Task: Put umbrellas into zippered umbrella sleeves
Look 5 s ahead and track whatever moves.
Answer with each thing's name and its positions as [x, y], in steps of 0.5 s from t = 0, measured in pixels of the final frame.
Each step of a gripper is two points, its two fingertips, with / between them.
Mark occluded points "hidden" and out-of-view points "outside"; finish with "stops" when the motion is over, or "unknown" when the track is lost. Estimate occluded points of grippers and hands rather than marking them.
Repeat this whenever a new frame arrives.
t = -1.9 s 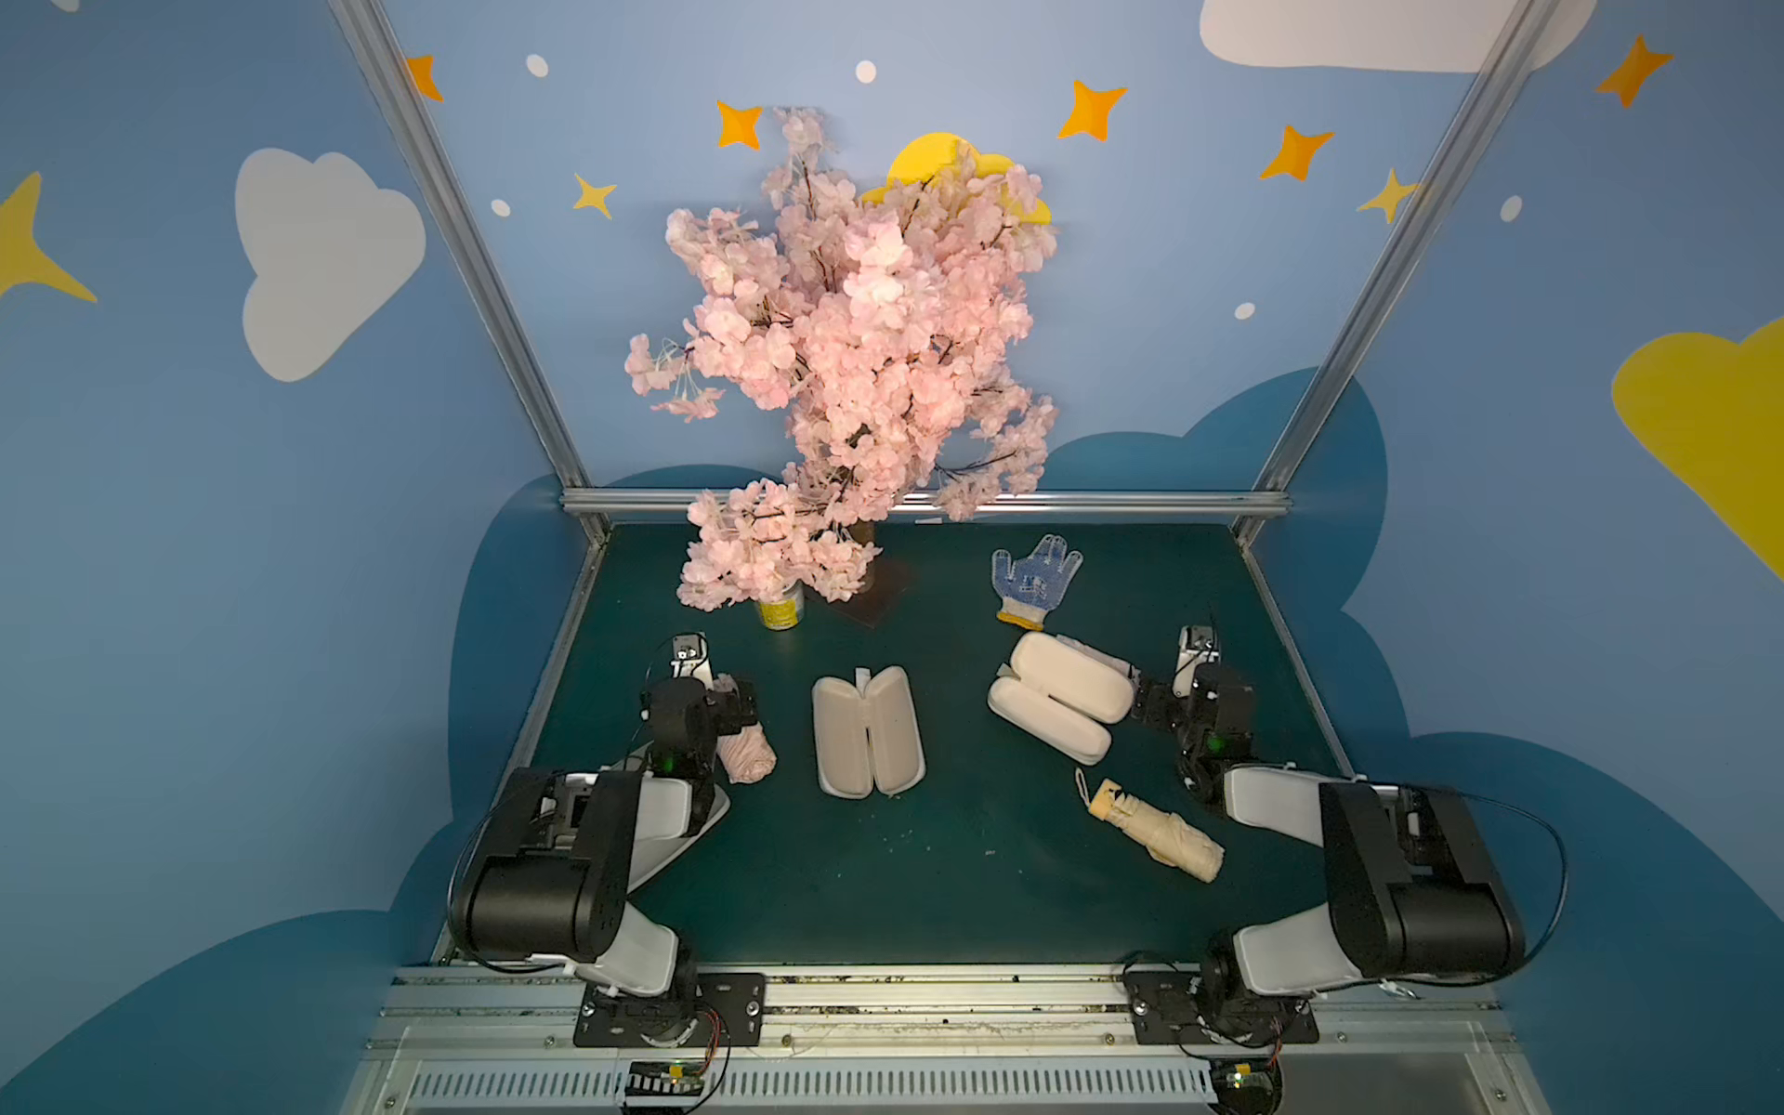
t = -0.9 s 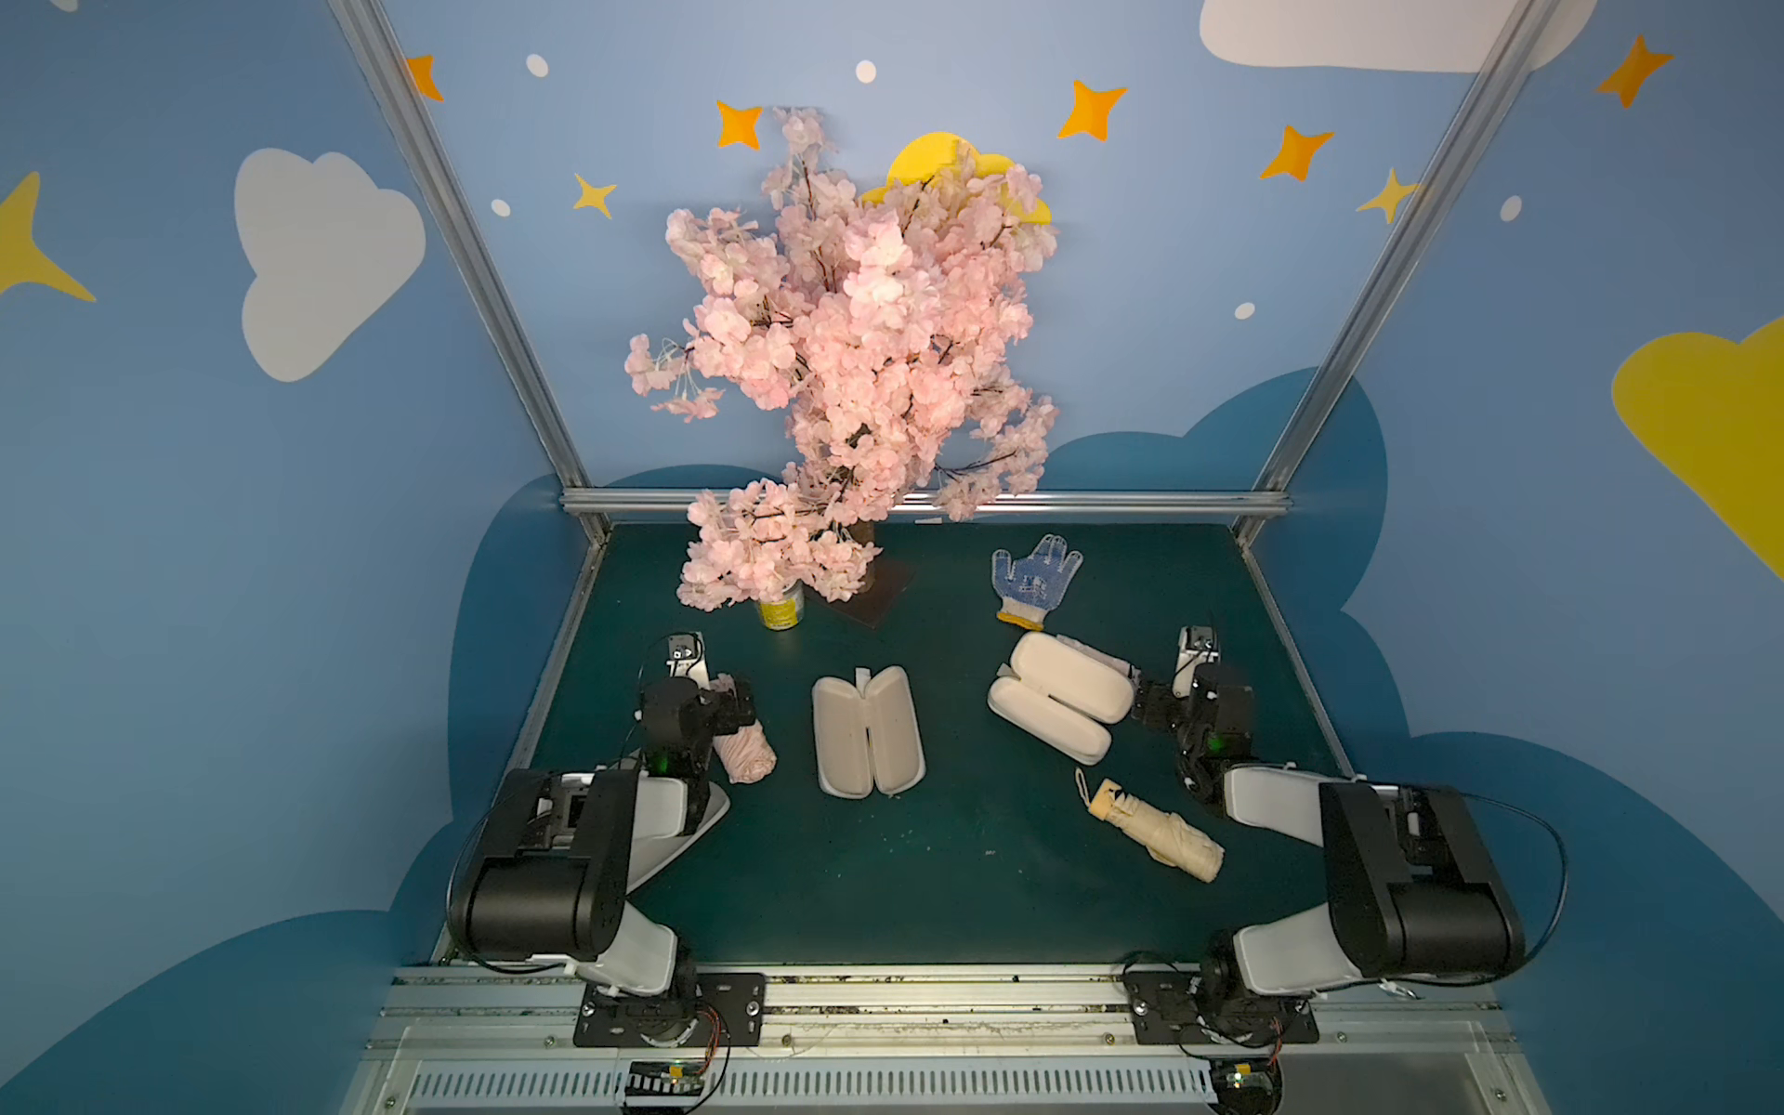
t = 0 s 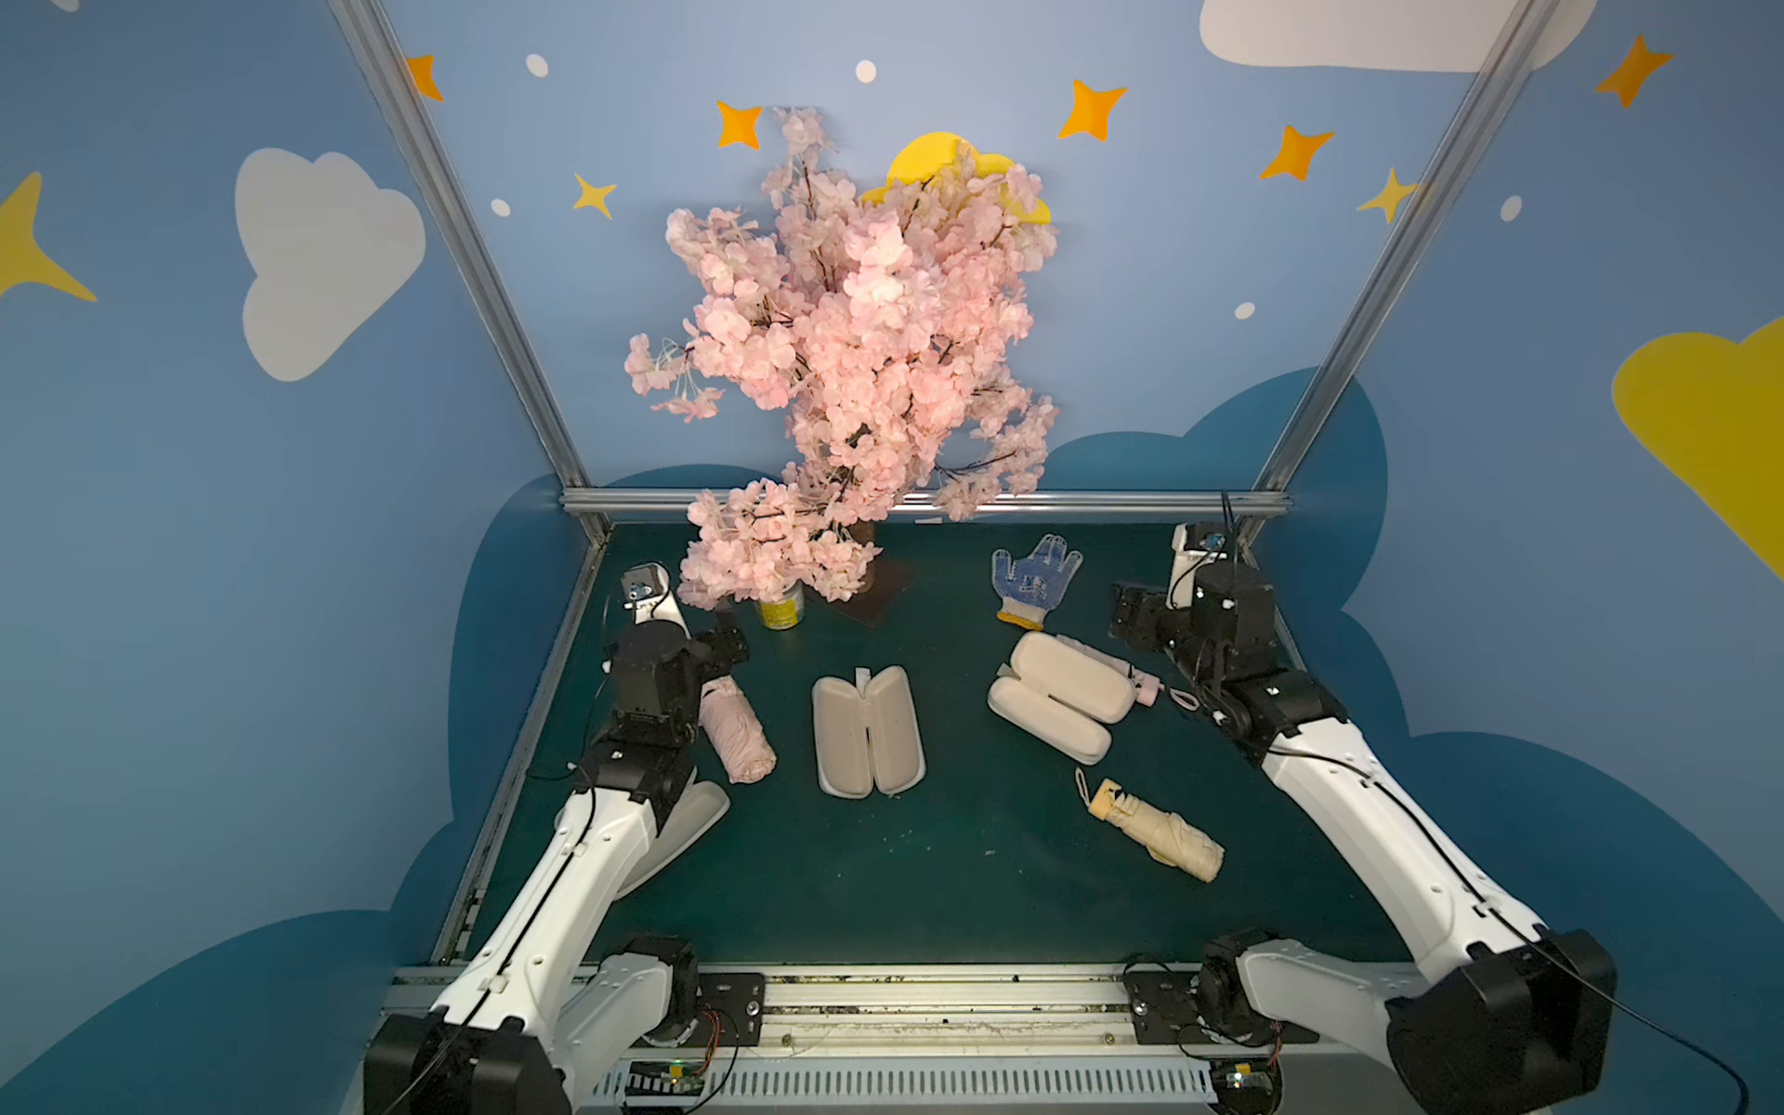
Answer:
pink folded umbrella: [736, 730] [736, 730] [736, 730] [736, 730] [733, 729] [729, 728] [726, 726] [721, 721] [716, 716] [788, 683] [826, 686]
beige open zippered sleeve: [867, 733] [867, 733] [867, 733] [867, 733] [897, 728] [927, 722] [945, 719] stops
robot's left gripper: [643, 619]/[719, 600] [682, 727]/[740, 694] [710, 755]/[771, 722] [649, 753]/[710, 711] [618, 782]/[673, 729] [601, 780]/[659, 728] [618, 771]/[680, 726] [635, 781]/[698, 737] [626, 786]/[689, 740] [691, 811]/[755, 784] [695, 804]/[753, 799]
robot's right gripper: [1121, 586]/[1186, 593] [952, 712]/[994, 718] [911, 734]/[953, 732] [875, 733]/[920, 715] [972, 694]/[1012, 684] [771, 732]/[821, 707] [725, 743]/[770, 723] [730, 730]/[775, 715] [706, 730]/[752, 713] [801, 703]/[816, 698] [817, 714]/[832, 710]

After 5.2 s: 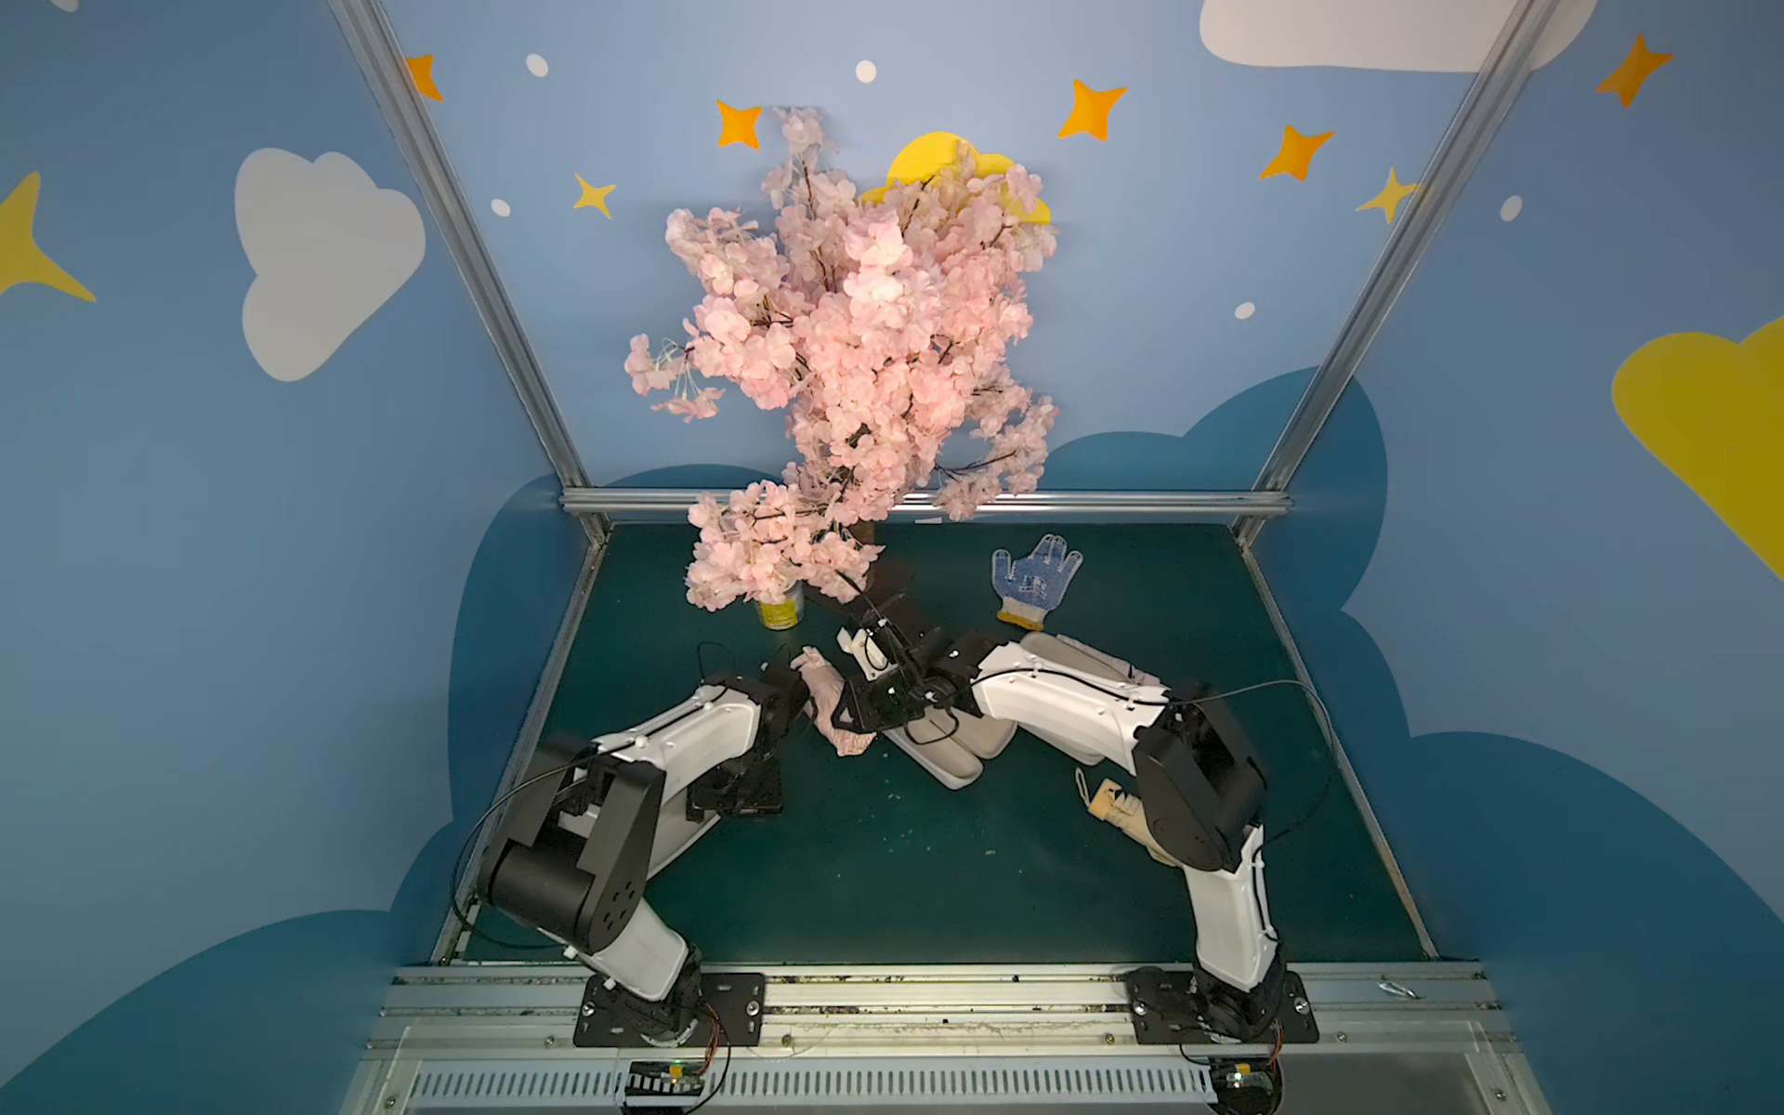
pink folded umbrella: [833, 700] [852, 677] [898, 677] [927, 706] [889, 738] [852, 778] [833, 802] [833, 806] [823, 810] stops
black zippered sleeve with grey lining: [652, 808] [685, 805] [767, 797] [839, 824] [844, 823] [848, 814] [847, 806] [839, 800] stops
robot's left gripper: [699, 816]/[749, 816] [712, 811]/[720, 811] [834, 758]/[836, 757] [890, 752]/[918, 720] [771, 766]/[820, 736] [804, 833]/[819, 820] [788, 834]/[809, 812] [770, 830]/[790, 806] [780, 827]/[784, 822] [790, 821]/[793, 817] [758, 813]/[782, 781]
robot's right gripper: [836, 719]/[850, 716] [845, 706]/[860, 703] [902, 699]/[917, 696] [959, 713]/[974, 714] [907, 755]/[924, 758] [852, 821]/[870, 828] [829, 810]/[848, 818] [839, 802]/[878, 798] [822, 802]/[845, 796] [824, 798]/[831, 797] [818, 793]/[843, 788]

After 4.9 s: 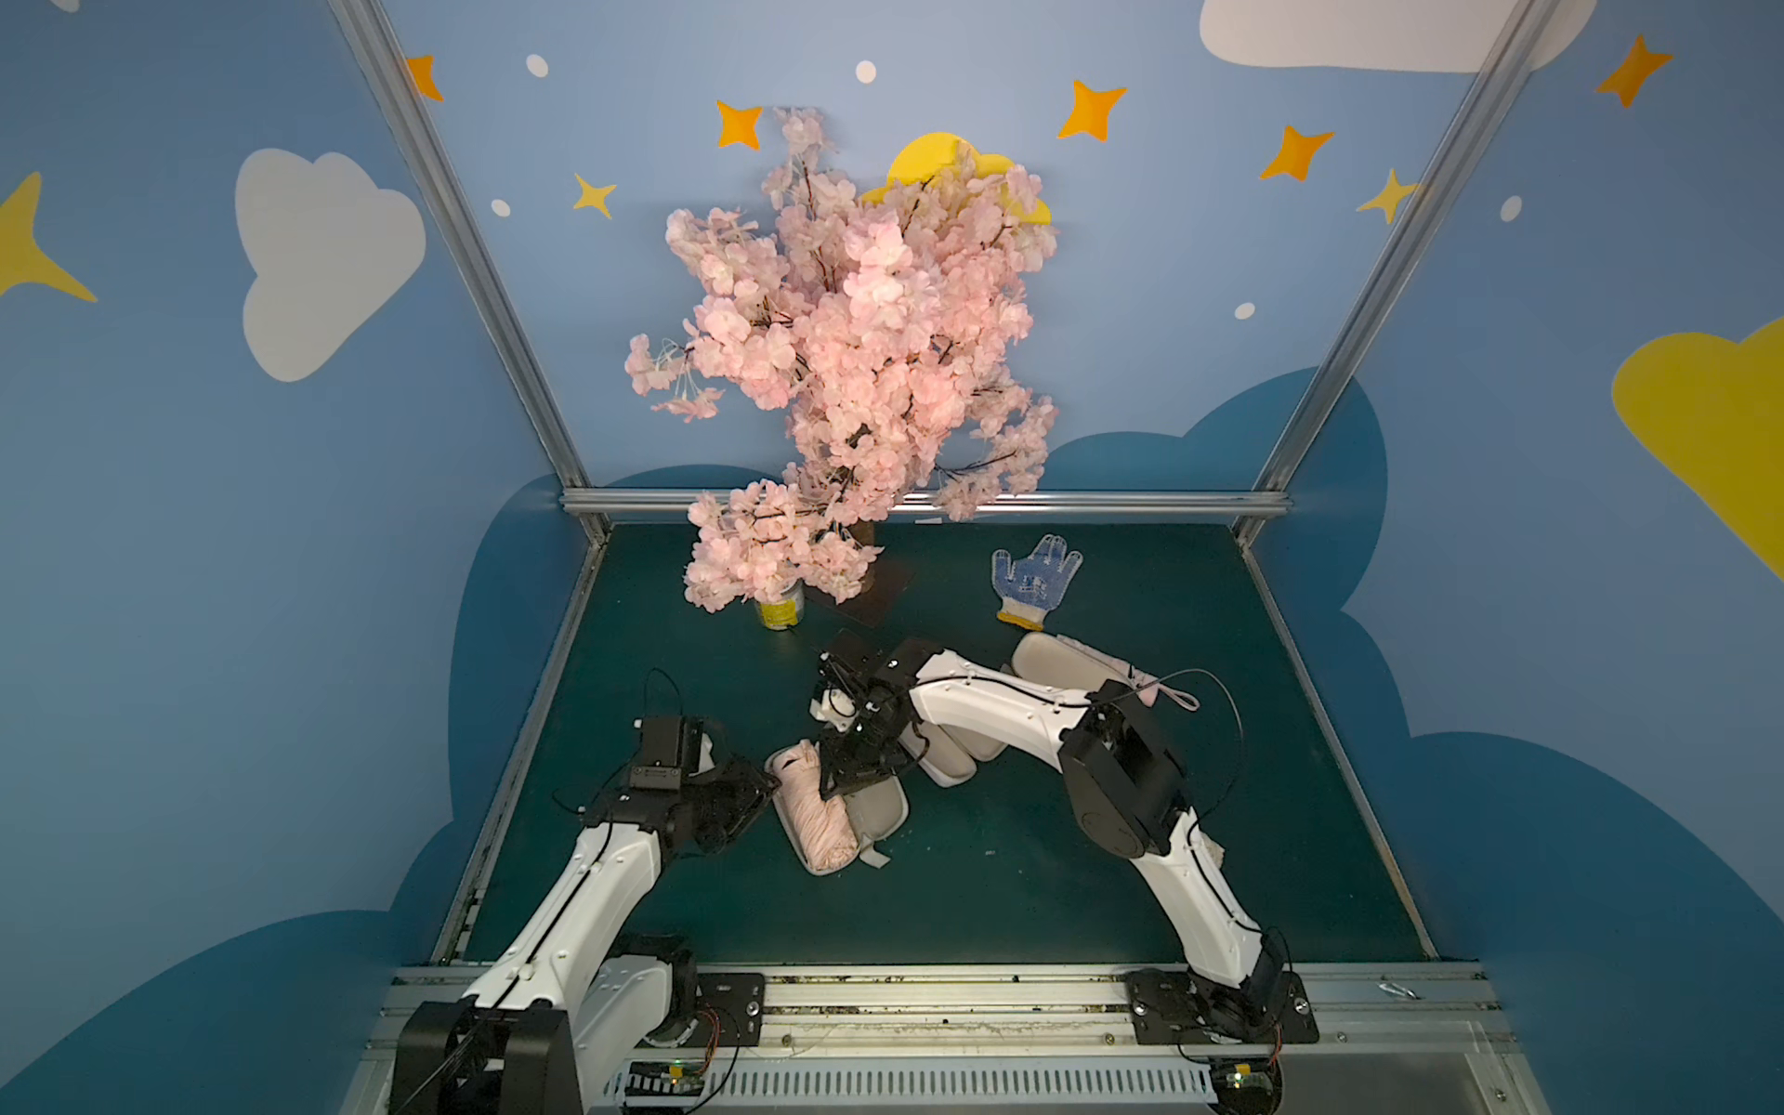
black zippered sleeve with grey lining: [836, 794] [839, 792] [831, 792] [812, 796] [807, 800] [817, 802] [828, 806] [831, 787] [834, 736] [850, 694] [861, 705]
robot's left gripper: [758, 806]/[777, 783] [757, 826]/[789, 779] [774, 814]/[793, 781] [768, 812]/[786, 776] [773, 813]/[796, 768] [782, 804]/[800, 774] [801, 812]/[818, 780] [810, 804]/[819, 774] [789, 752]/[798, 707] [834, 761]/[852, 718] [839, 721]/[846, 698]
robot's right gripper: [823, 795]/[841, 792] [862, 746]/[904, 739] [833, 787]/[872, 784] [805, 800]/[831, 801] [800, 805]/[818, 805] [843, 786]/[873, 796] [817, 798]/[848, 812] [819, 795]/[837, 809] [833, 717]/[845, 729] [846, 678]/[856, 694] [852, 692]/[860, 711]

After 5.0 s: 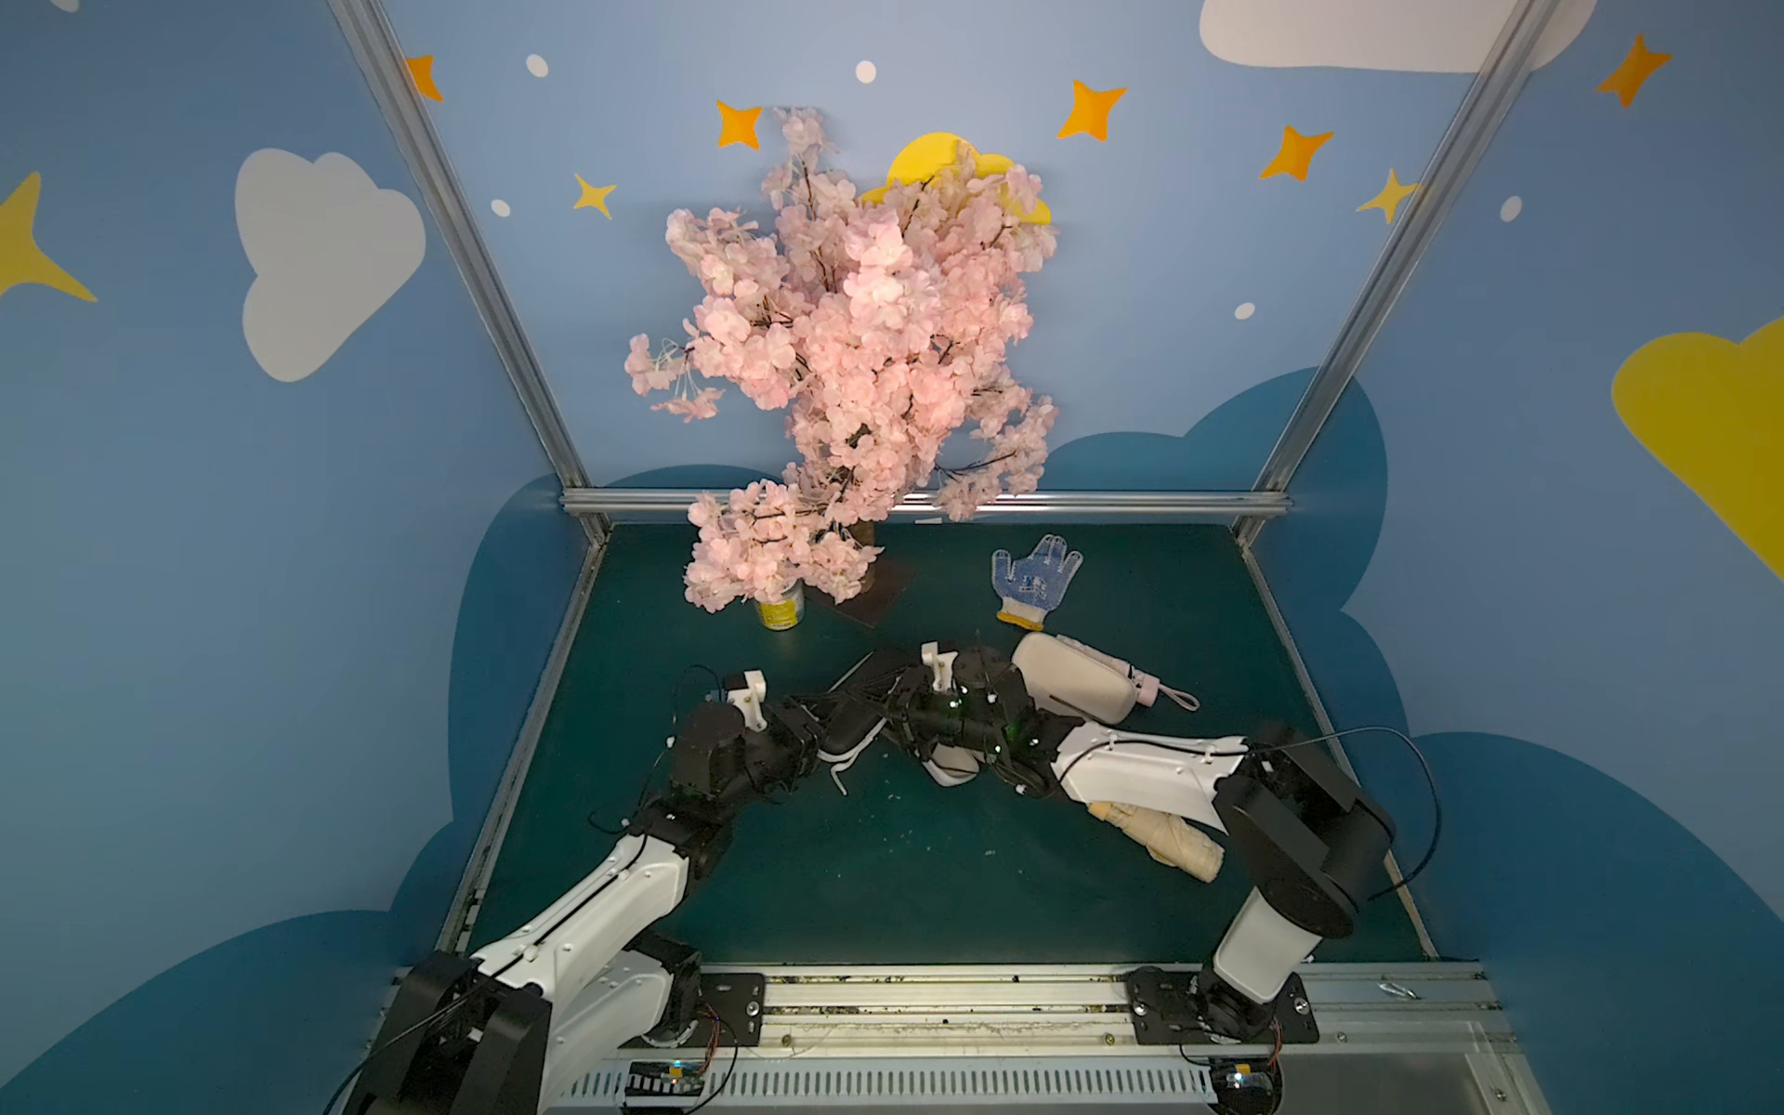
black zippered sleeve with grey lining: [861, 705] [859, 700] [889, 714] [890, 701] [885, 676] [853, 686] stops
robot's right gripper: [852, 692]/[860, 711] [923, 658]/[942, 684] [926, 684]/[934, 704] [921, 687]/[924, 701] [926, 664]/[930, 683] [876, 684]/[879, 705] [865, 680]/[867, 713] [873, 721]/[899, 731] [870, 742]/[892, 742] stops

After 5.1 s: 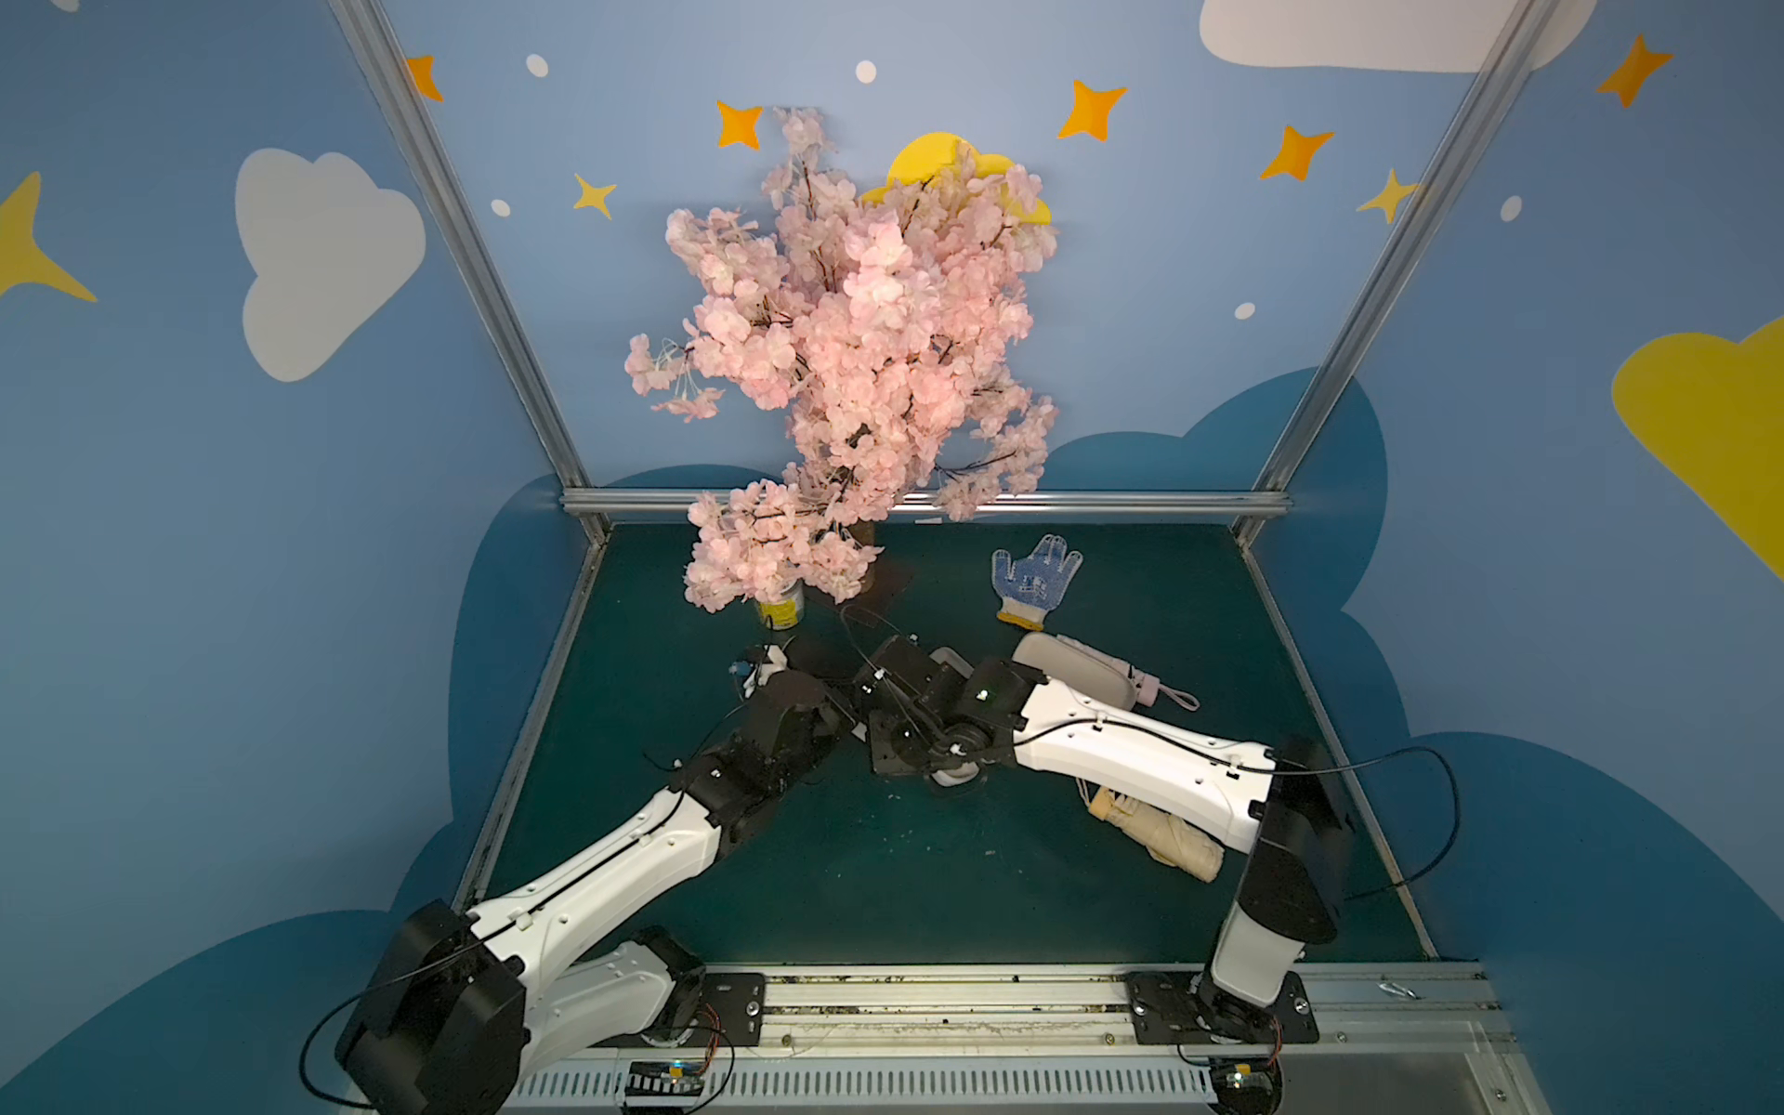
robot's left gripper: [841, 697]/[854, 684] [846, 689]/[858, 676] [835, 690]/[845, 677] [843, 681]/[854, 669] [848, 663]/[858, 653] [855, 661]/[866, 651] [857, 660]/[869, 651] [859, 659]/[871, 651] [858, 667]/[870, 658] [841, 676]/[849, 664] [848, 678]/[854, 664]
robot's right gripper: [878, 754]/[888, 753] [882, 760]/[882, 760] [891, 754]/[910, 754] [866, 736]/[887, 739] [872, 735]/[895, 737] [878, 730]/[893, 731] [881, 724]/[893, 728] [883, 728]/[883, 728] [898, 739]/[898, 739] [912, 733]/[912, 733] [917, 730]/[917, 730]

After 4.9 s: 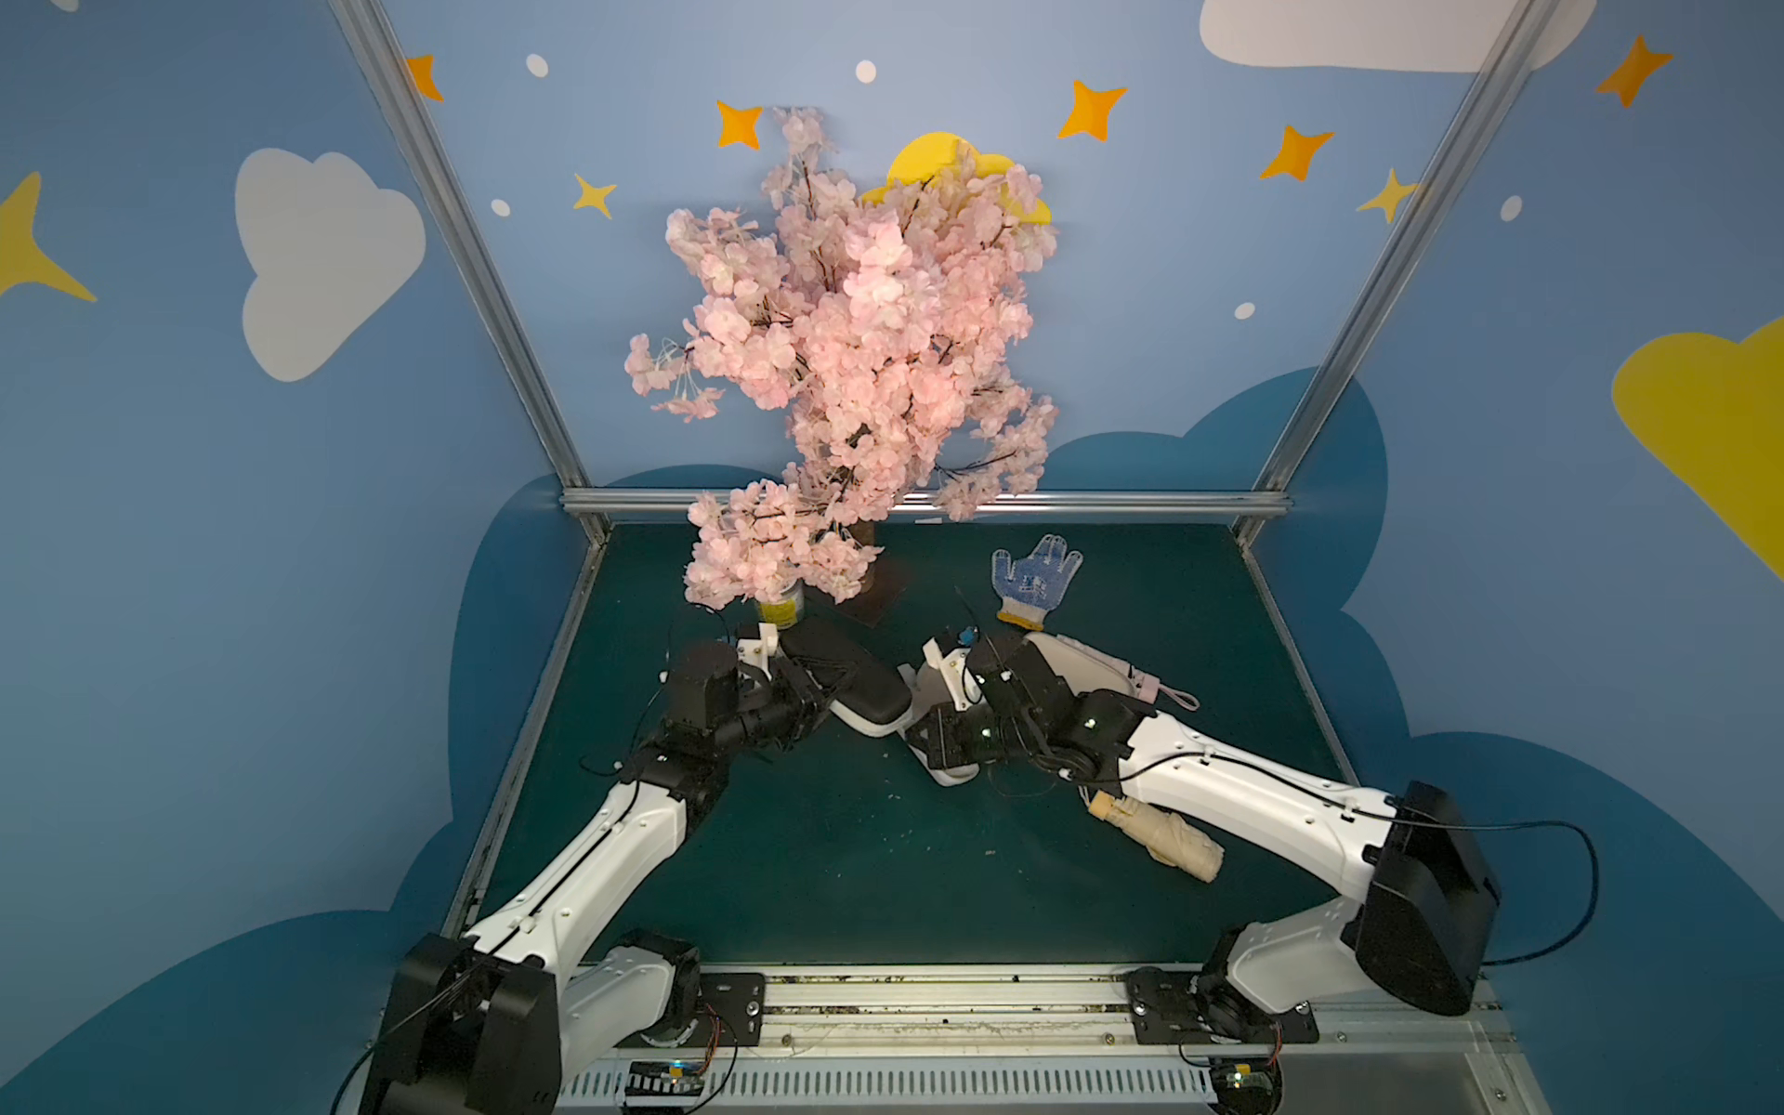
black zippered sleeve with grey lining: [847, 675] [864, 672] [890, 699] [916, 725] [929, 740] [925, 723] [923, 708] [896, 706] [870, 705] [878, 702] [884, 697]
robot's left gripper: [844, 680]/[850, 667] [863, 679]/[868, 666] [891, 707]/[894, 696] [910, 727]/[913, 718] [933, 745]/[937, 738] [901, 720]/[909, 696] [885, 741]/[902, 707] [897, 718]/[903, 702] [858, 723]/[864, 703] [868, 718]/[874, 698] [874, 714]/[880, 694]
robot's right gripper: [916, 734]/[916, 734] [931, 719]/[931, 719] [944, 709]/[961, 701] [977, 690]/[1002, 710] [927, 683]/[936, 700] [931, 668]/[934, 679] [952, 656]/[957, 672] [947, 667]/[953, 690] [930, 737]/[956, 743] [878, 771]/[904, 760] [876, 755]/[897, 743]

